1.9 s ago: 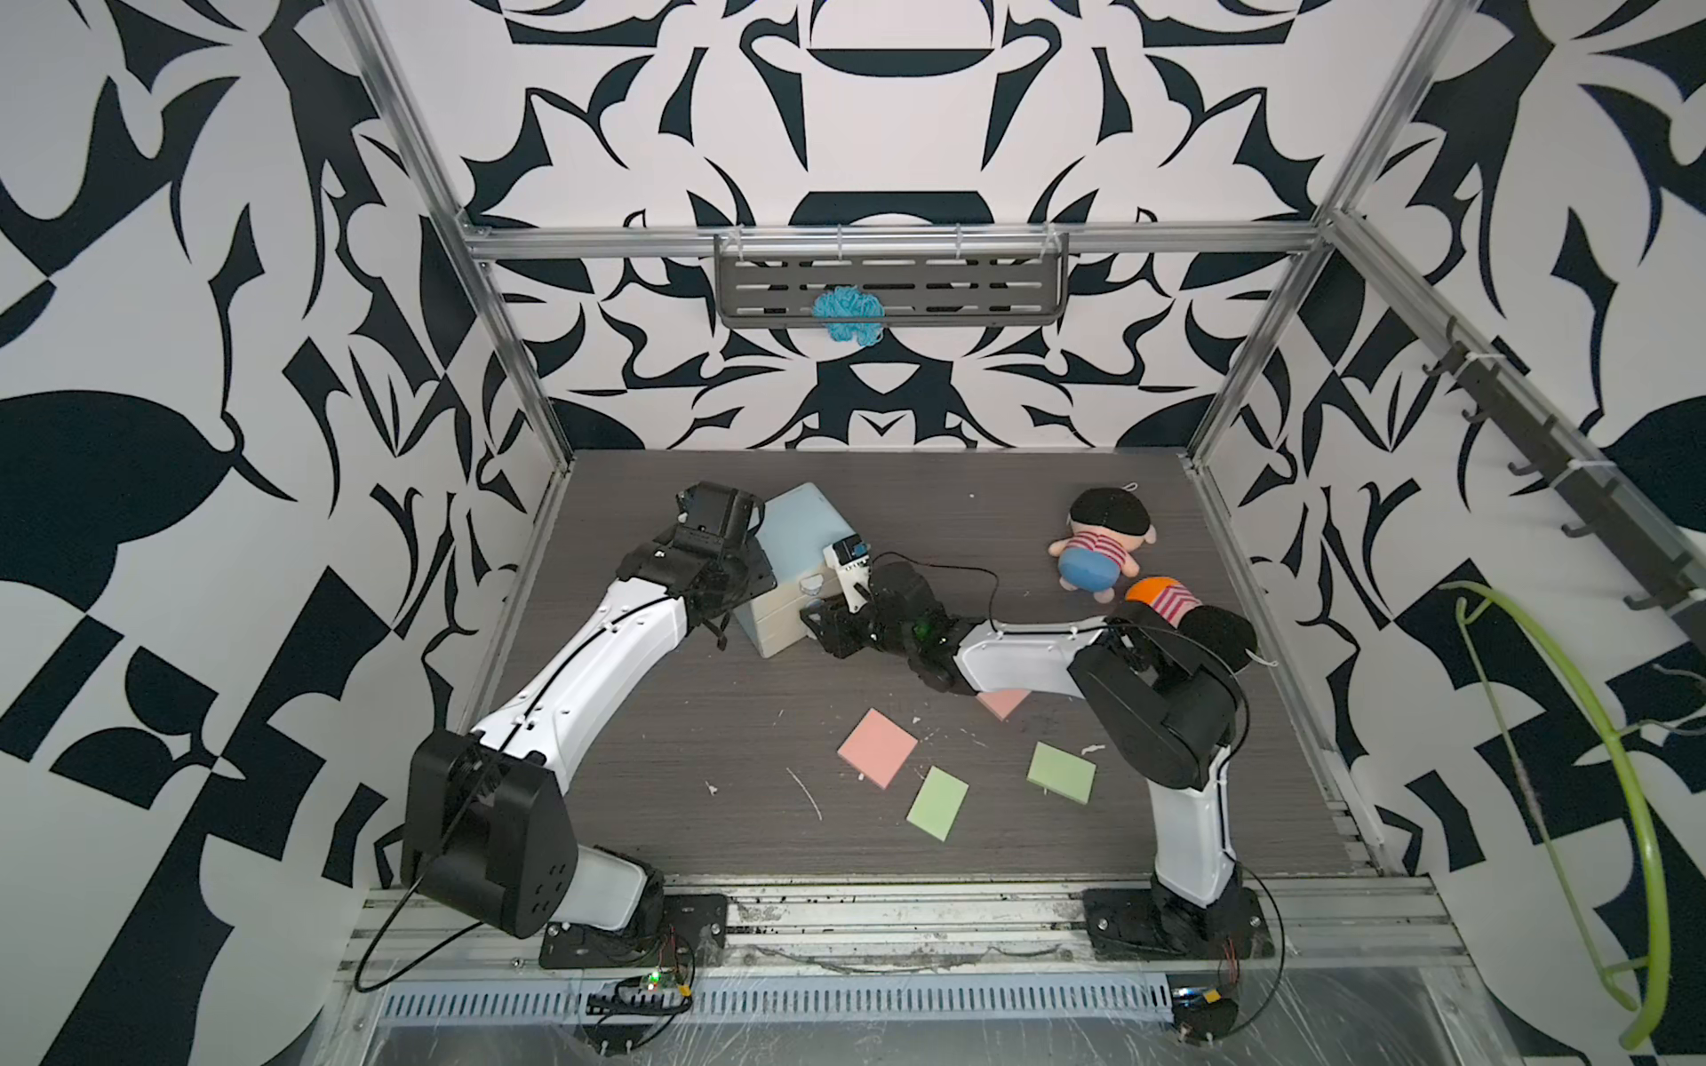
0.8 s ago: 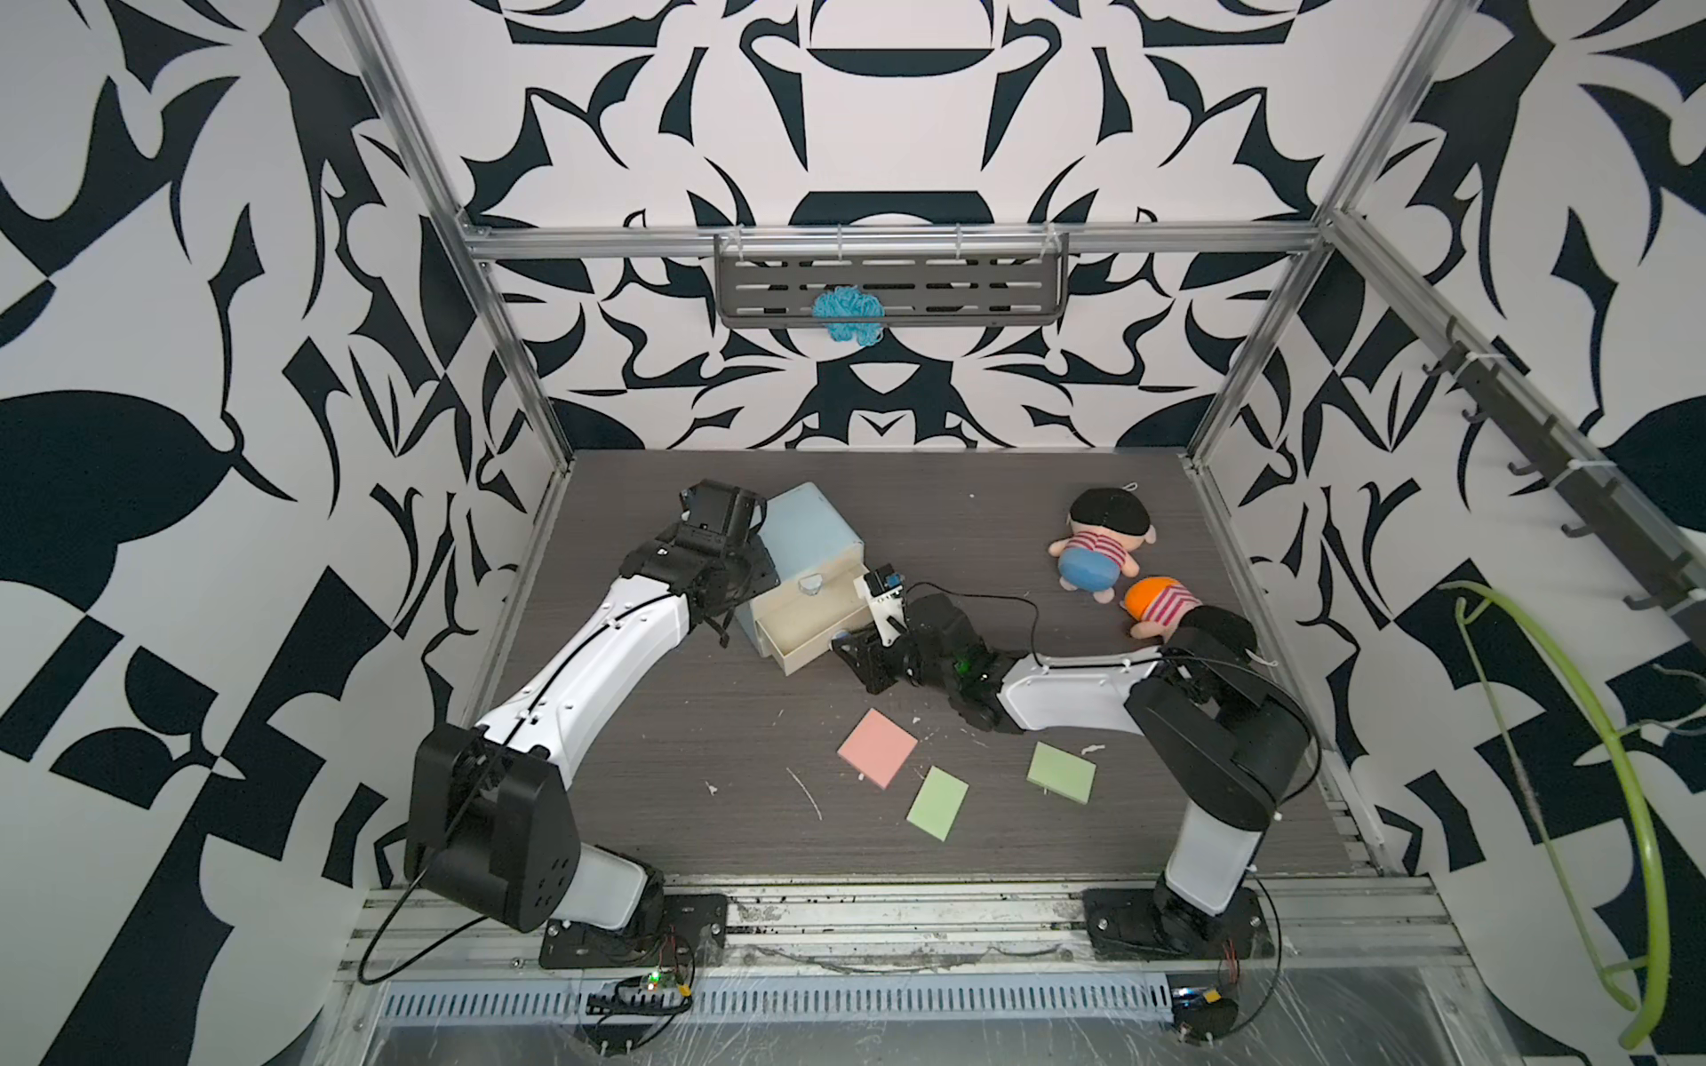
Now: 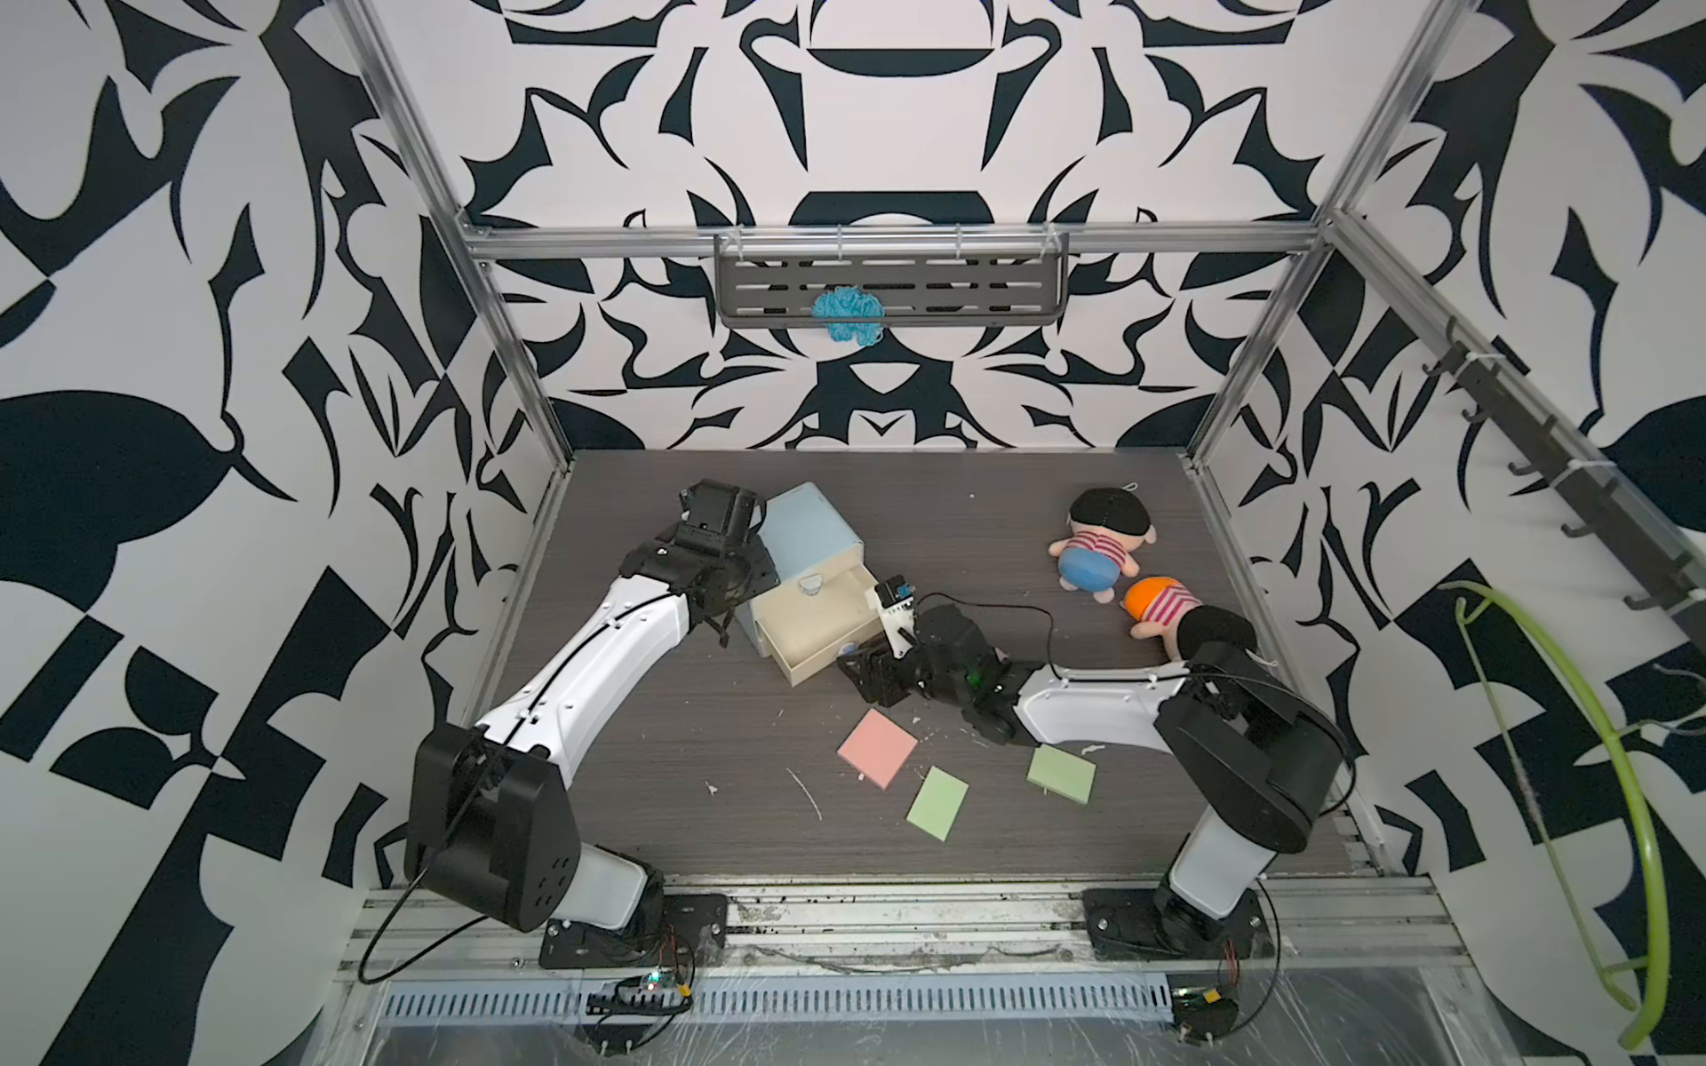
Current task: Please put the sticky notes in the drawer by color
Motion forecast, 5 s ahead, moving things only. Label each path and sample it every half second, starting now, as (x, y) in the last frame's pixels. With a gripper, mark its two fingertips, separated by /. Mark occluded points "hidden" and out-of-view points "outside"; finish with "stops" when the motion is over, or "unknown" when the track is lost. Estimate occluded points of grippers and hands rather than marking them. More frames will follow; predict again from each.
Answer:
left gripper: (757, 597)/(776, 576) (786, 594)/(778, 546) (786, 629)/(784, 573) (778, 653)/(776, 600) (778, 653)/(776, 600) (778, 653)/(776, 600) (786, 666)/(784, 613) stops
right gripper: (840, 664)/(856, 650) (938, 696)/(925, 653) (922, 778)/(904, 749) (880, 813)/(858, 786) (877, 799)/(856, 775) (880, 797)/(858, 770) (893, 786)/(872, 760) (890, 797)/(869, 773) (890, 792)/(867, 766) stops

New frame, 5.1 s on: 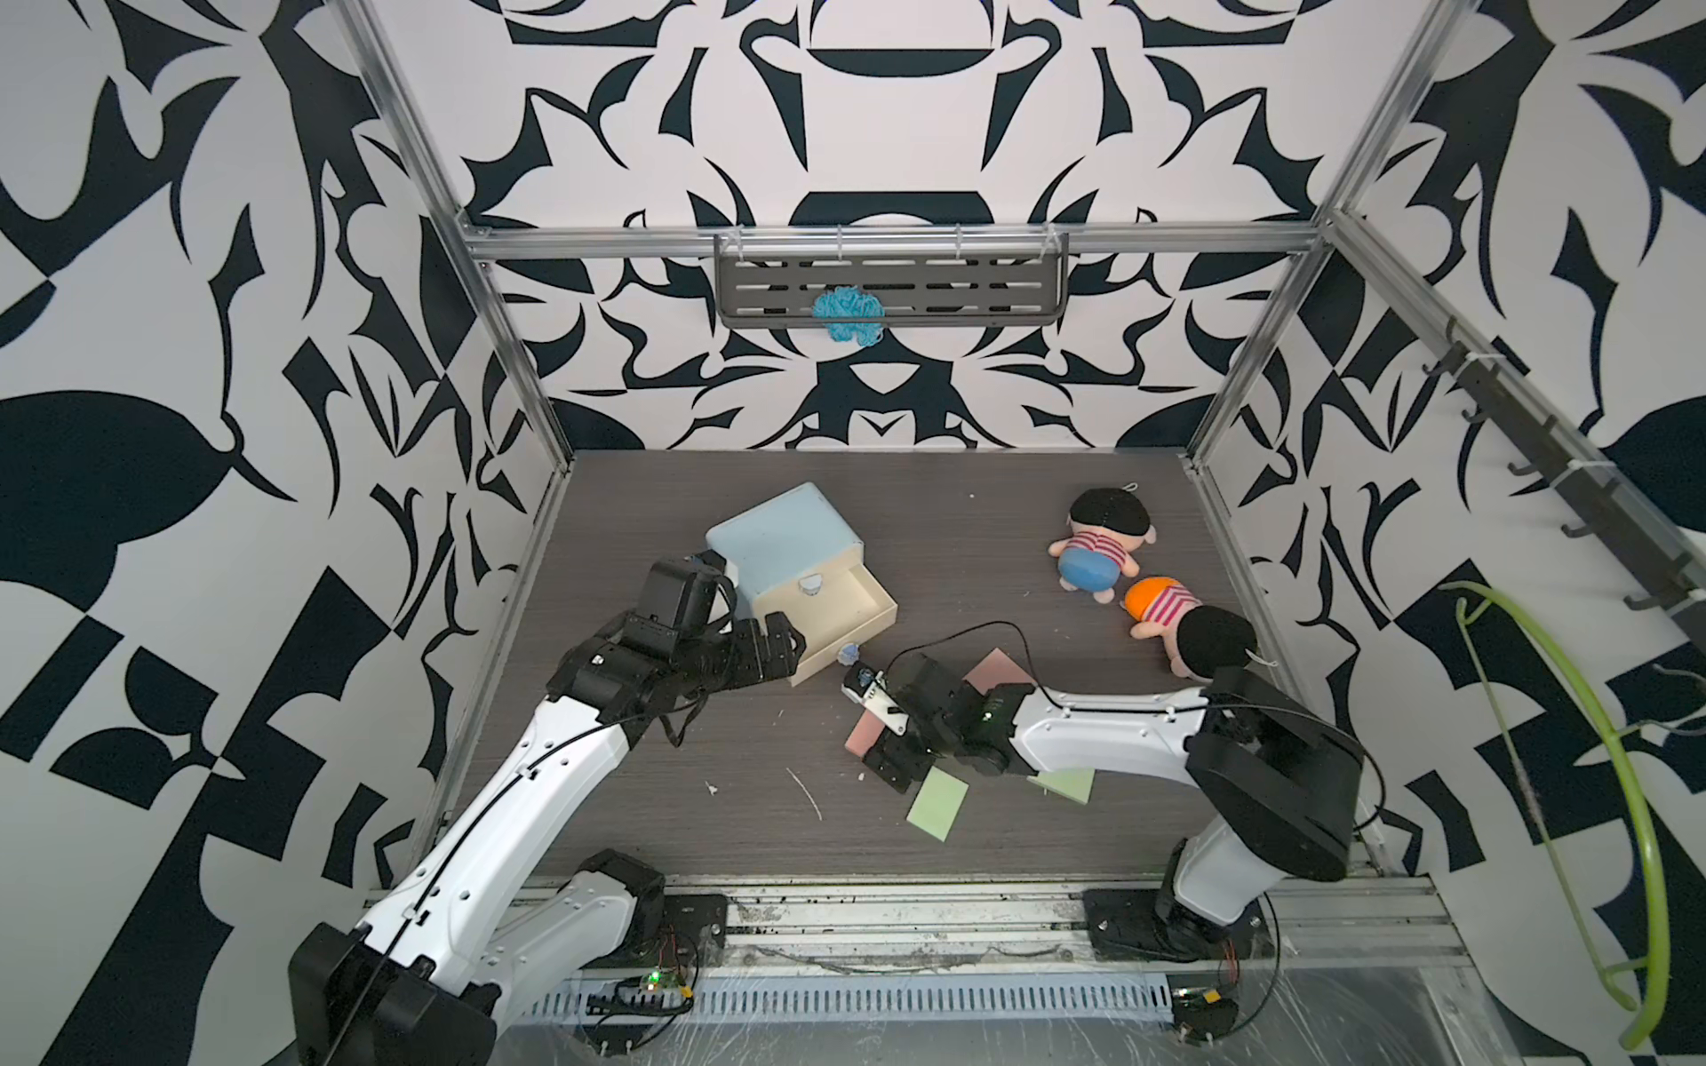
pink sticky note pad: (880, 736) (874, 728) (880, 707) (875, 649) (850, 589) (836, 584) (834, 585) (834, 593) stops
left gripper: (797, 672)/(792, 621) (797, 680)/(792, 626) (797, 680)/(793, 628) (796, 682)/(793, 630) (794, 688)/(792, 634) (794, 688)/(792, 634) (794, 688)/(792, 634) (795, 688)/(792, 634) (797, 688)/(794, 633) (799, 688)/(797, 632) (832, 705)/(848, 653)
right gripper: (888, 784)/(864, 760) (872, 776)/(848, 749) (884, 756)/(860, 728) (879, 698)/(856, 667) (850, 634)/(829, 602) (839, 632)/(818, 600) (839, 629)/(818, 596) (854, 621)/(836, 583) (885, 622)/(870, 581) (916, 623)/(905, 579) (971, 647)/(963, 602)

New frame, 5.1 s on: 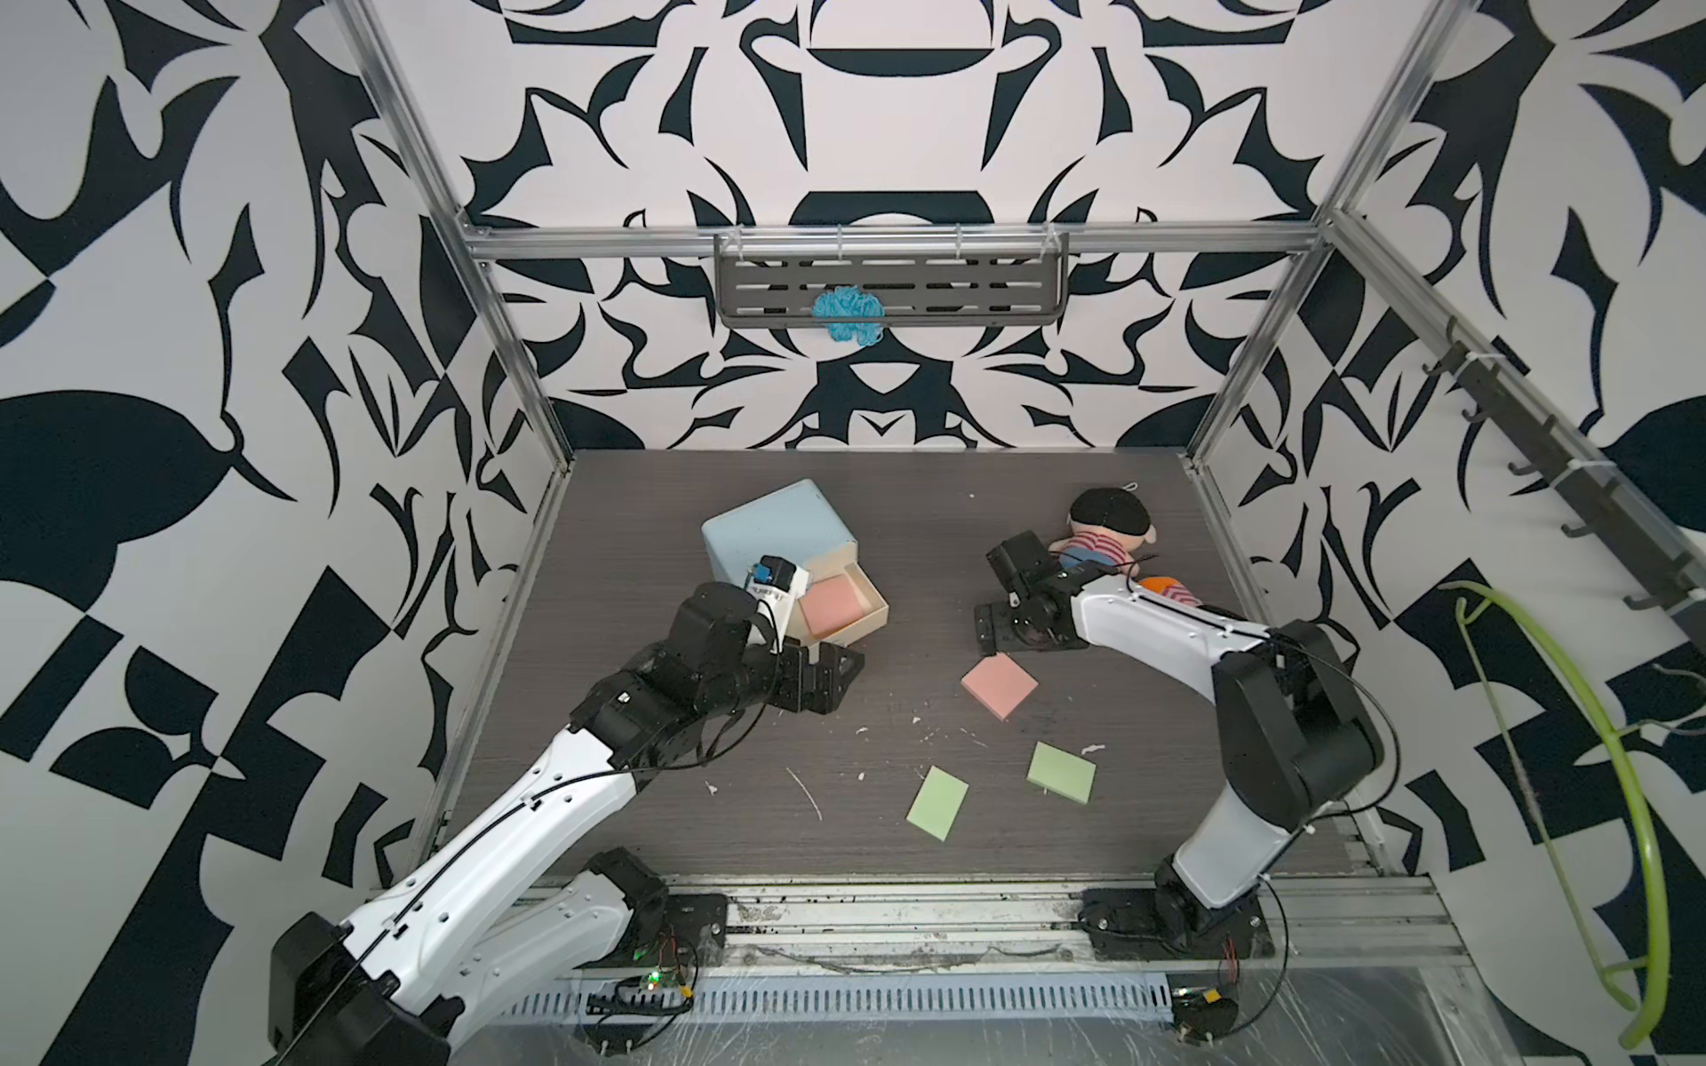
pink sticky note pad: (1000, 682) (1000, 685) (1013, 701) (1024, 705) (1021, 704) (1026, 706) (1026, 706) (1012, 696) (922, 622) (843, 593) (831, 596)
left gripper: (840, 709)/(861, 658) (845, 714)/(869, 664) (845, 714)/(869, 664) (847, 716)/(873, 666) (848, 714)/(874, 664) (848, 712)/(874, 664) (850, 712)/(877, 661) (835, 701)/(855, 650) (792, 674)/(796, 620) (777, 681)/(783, 627) (776, 681)/(781, 628)
right gripper: (984, 653)/(976, 608) (968, 666)/(962, 624) (976, 696)/(973, 653) (982, 709)/(980, 664) (978, 709)/(978, 664) (992, 725)/(989, 680) (997, 730)/(992, 682) (989, 726)/(983, 679) (914, 672)/(903, 627) (843, 644)/(828, 603) (840, 639)/(824, 598)

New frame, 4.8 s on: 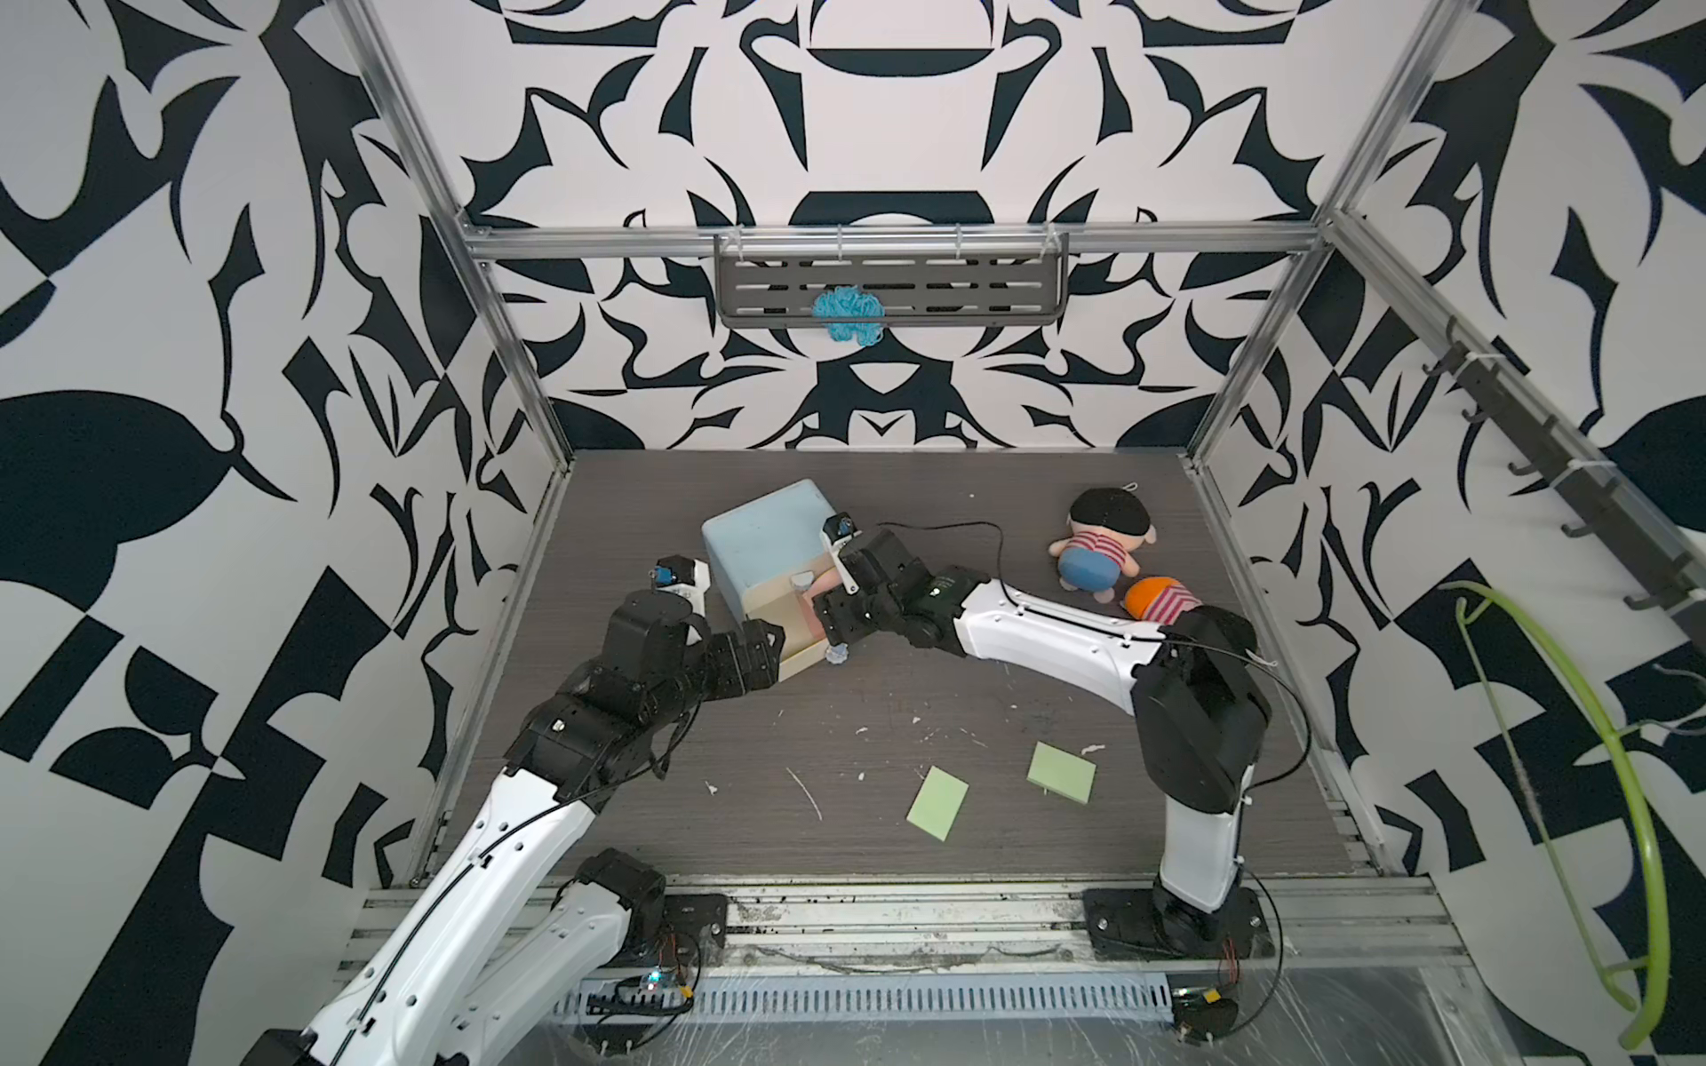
left gripper: (776, 682)/(781, 629) (777, 679)/(781, 626) (778, 676)/(781, 622) (761, 637)/(771, 596) (740, 586)/(759, 563) stops
right gripper: (832, 640)/(816, 600) (852, 637)/(836, 596) (872, 635)/(856, 593) (867, 671)/(849, 634) (847, 711)/(829, 681) (825, 667)/(821, 640) (811, 641)/(812, 616) (805, 635)/(811, 614) (801, 636)/(813, 621) (804, 641)/(817, 628) (810, 648)/(824, 634)

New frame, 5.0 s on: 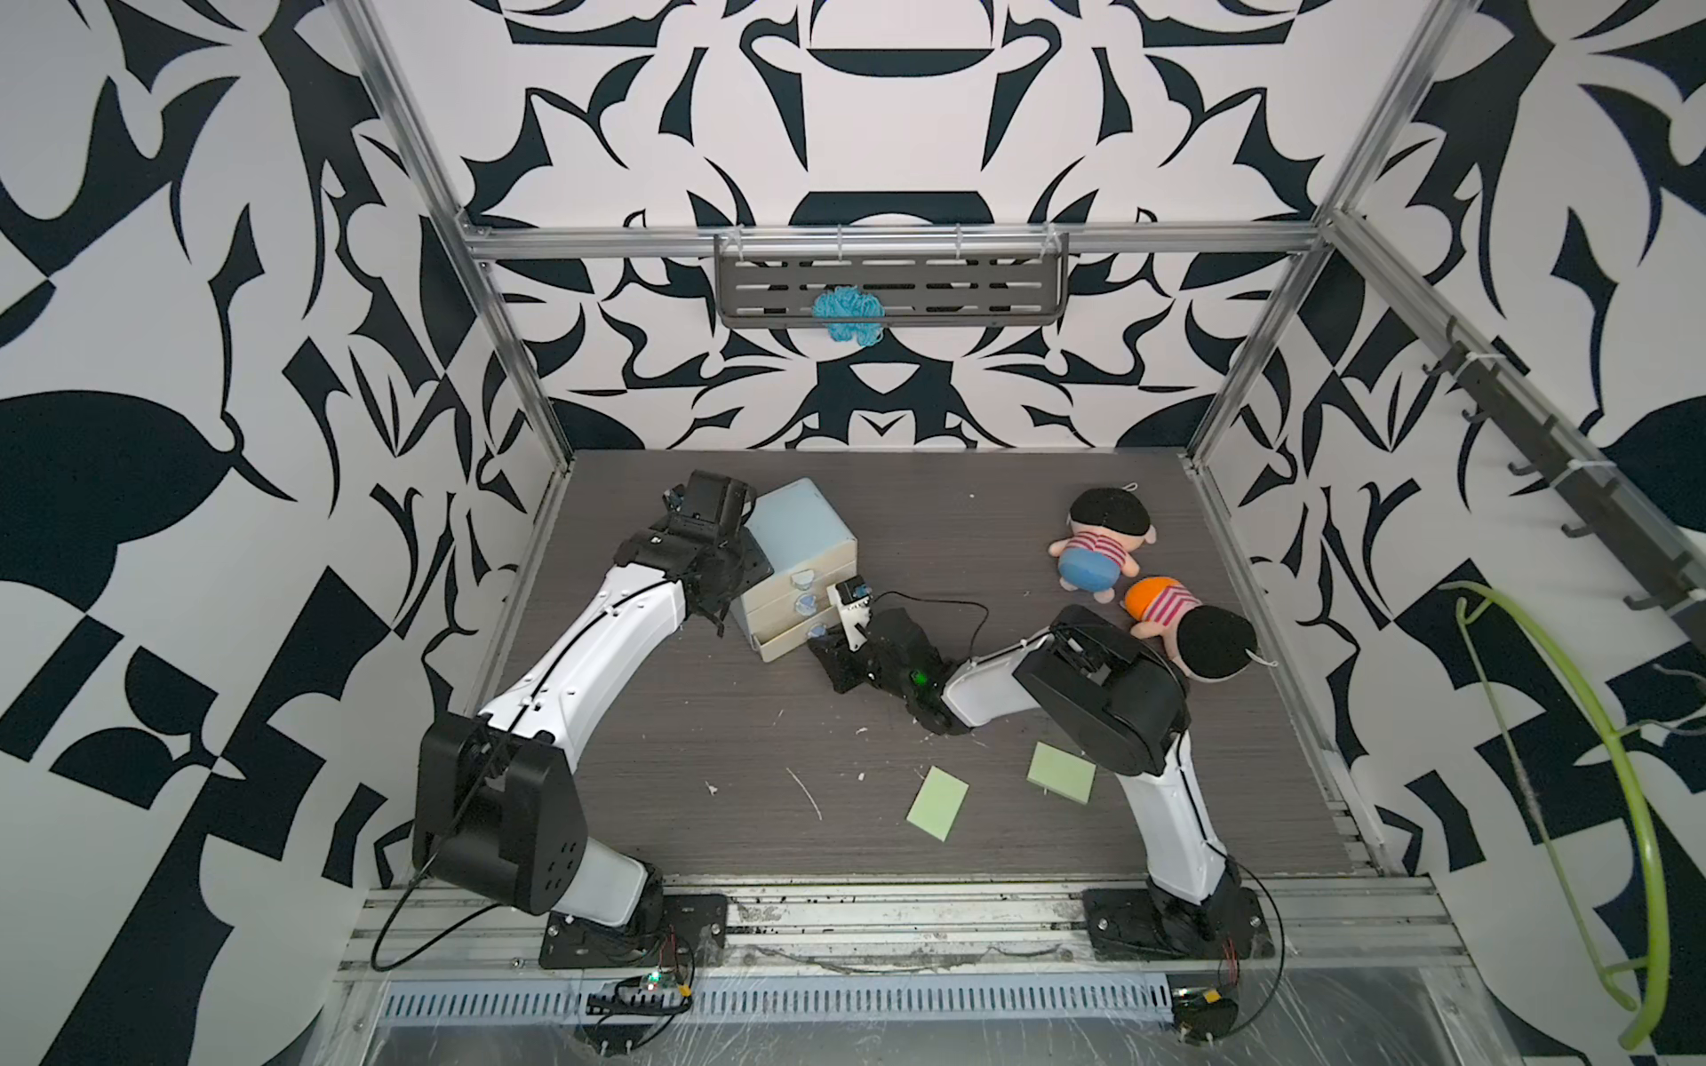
left gripper: (749, 589)/(770, 568) (749, 589)/(771, 568) (749, 589)/(772, 568) (763, 592)/(777, 561) (854, 679)/(860, 629) (969, 789)/(970, 736) (1021, 826)/(1013, 770) (1024, 826)/(1016, 770) (1024, 823)/(1016, 768) (1017, 821)/(1009, 765) (1005, 817)/(997, 763)
right gripper: (810, 648)/(824, 634) (819, 667)/(834, 652) (828, 686)/(845, 670) (855, 716)/(859, 690) (947, 746)/(937, 696) (1003, 737)/(1007, 687) (1017, 734)/(1022, 686) (1016, 739)/(1021, 691) (1016, 741)/(1021, 693) (994, 741)/(1006, 699) (978, 758)/(994, 724)

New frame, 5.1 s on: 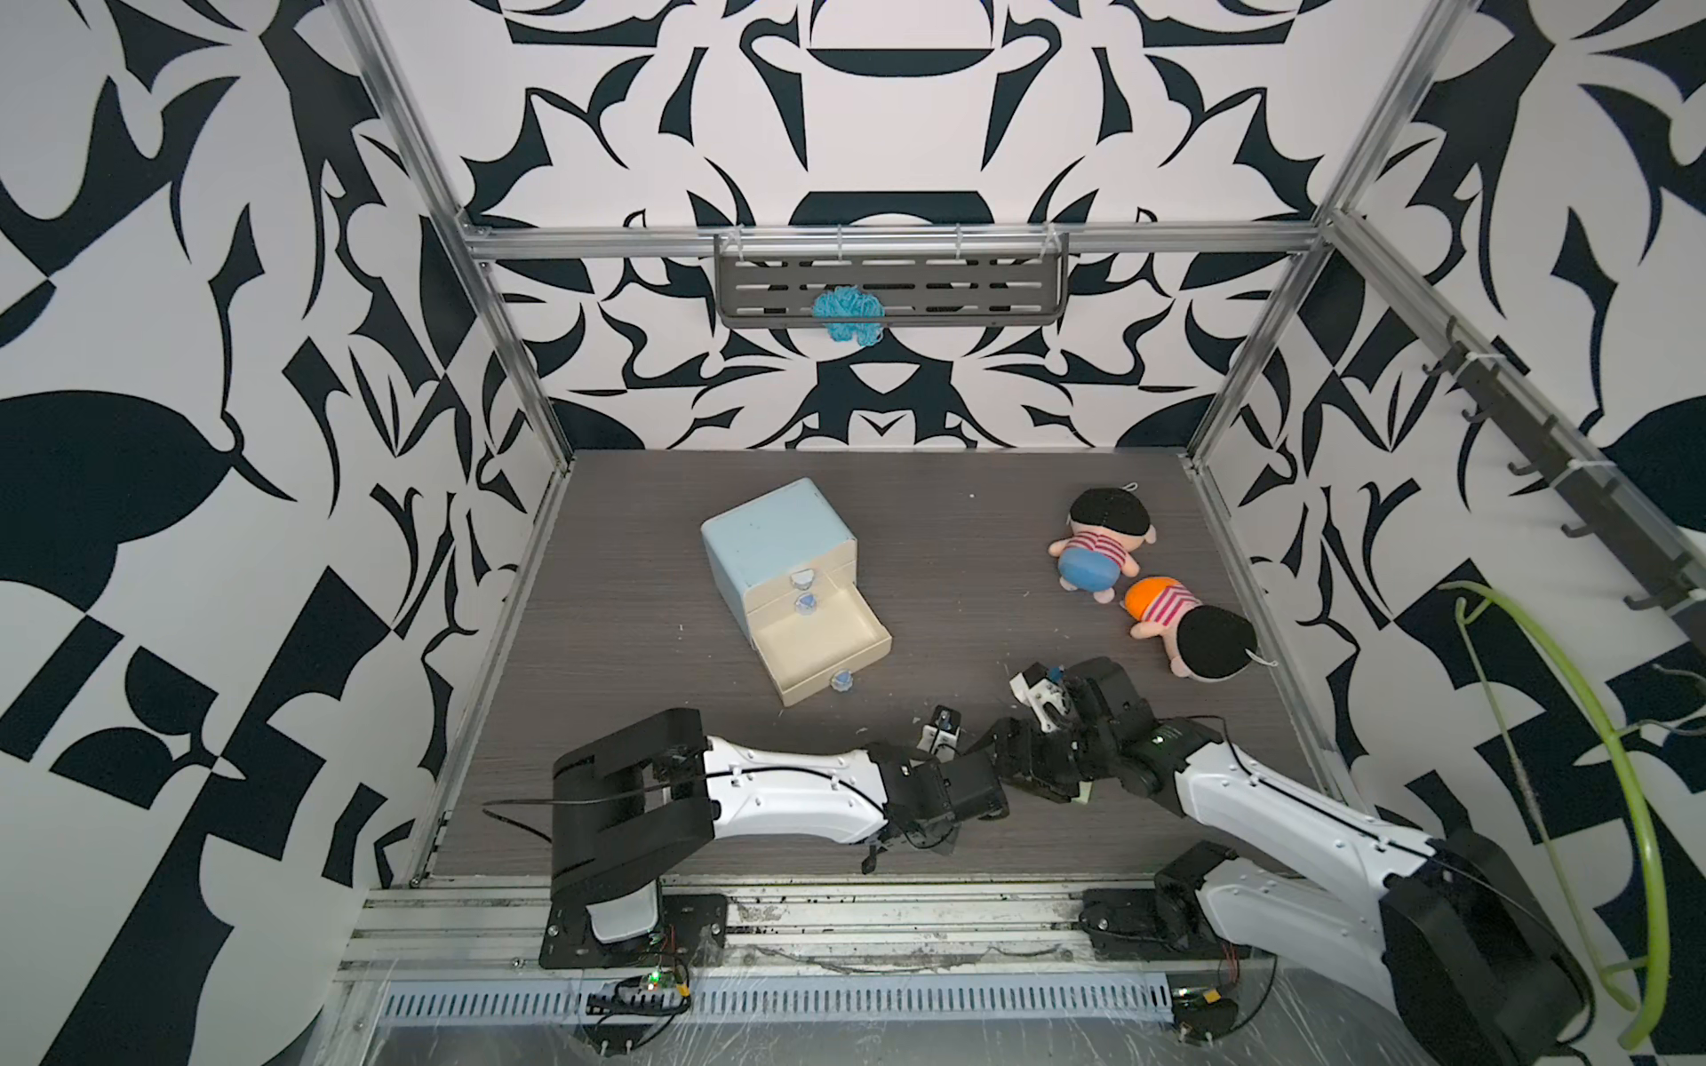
green sticky note pad: hidden hidden hidden hidden hidden (928, 762) (889, 698) (841, 648) (826, 642) (826, 642) hidden
left gripper: (1002, 815)/(994, 762) (1002, 812)/(994, 758) (1004, 810)/(996, 757) (1008, 812)/(1000, 758) (988, 797)/(985, 745) (951, 770)/(958, 721) (841, 689)/(841, 635) (783, 652)/(777, 593) (794, 656)/(791, 597) (827, 670)/(832, 613) (914, 738)/(941, 688)
right gripper: (976, 762)/(992, 730) (968, 770)/(976, 745) (963, 774)/(969, 755) (962, 777)/(968, 760) (960, 768)/(964, 753) (956, 750)/(959, 737) (914, 681)/(914, 668) (859, 633)/(856, 620) (855, 624)/(852, 601) (907, 639)/(906, 599) (1037, 720)/(1045, 669)

